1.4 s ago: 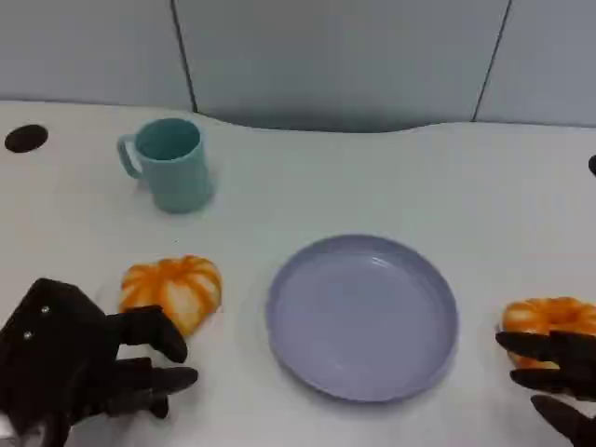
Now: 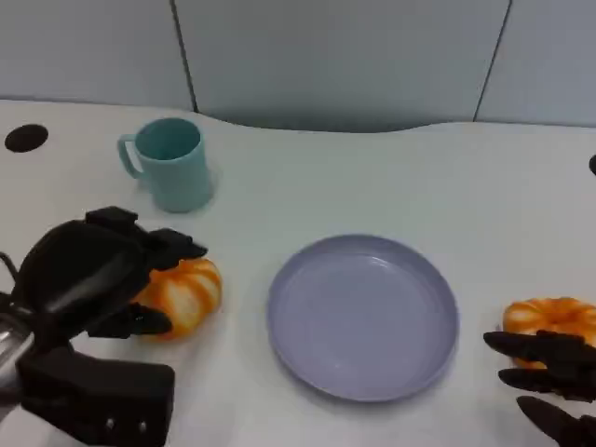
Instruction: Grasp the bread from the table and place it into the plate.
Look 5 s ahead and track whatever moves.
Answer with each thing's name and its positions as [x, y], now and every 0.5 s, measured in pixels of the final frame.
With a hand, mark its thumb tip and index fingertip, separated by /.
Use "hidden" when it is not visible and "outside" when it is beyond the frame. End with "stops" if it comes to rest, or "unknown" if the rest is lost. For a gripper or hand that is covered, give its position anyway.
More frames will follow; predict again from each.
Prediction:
orange striped bread: [170, 299] [170, 299] [172, 299] [175, 299] [177, 292] [177, 280] [185, 273] [218, 268] [278, 263] [338, 257] [372, 268]
left robot hand: [170, 326]/[206, 251] [176, 313]/[203, 236] [176, 321]/[202, 239] [176, 344]/[205, 257] [184, 334]/[208, 253] [188, 317]/[210, 249] [198, 308]/[211, 244] [224, 299]/[237, 241] [272, 297]/[295, 245] [320, 295]/[354, 248] [344, 306]/[388, 269]
right robot hand: [517, 400]/[483, 337] [515, 400]/[482, 336] [517, 400]/[484, 334] [522, 397]/[489, 329] [524, 392]/[493, 323] [527, 389]/[496, 319] [528, 388]/[498, 317] [526, 387]/[498, 317] [523, 387]/[496, 318] [520, 387]/[495, 320] [518, 388]/[495, 320]

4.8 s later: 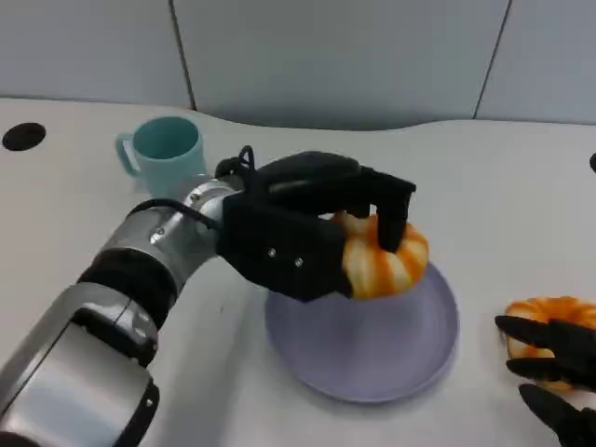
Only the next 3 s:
orange striped bread: [373, 254] [362, 281] [345, 303] [332, 320] stops
left robot hand: [348, 294]/[389, 250] [339, 312]/[395, 265] [330, 321]/[407, 259] [313, 317]/[402, 238] [261, 264]/[333, 155] [203, 287]/[233, 188] [184, 328]/[183, 294]

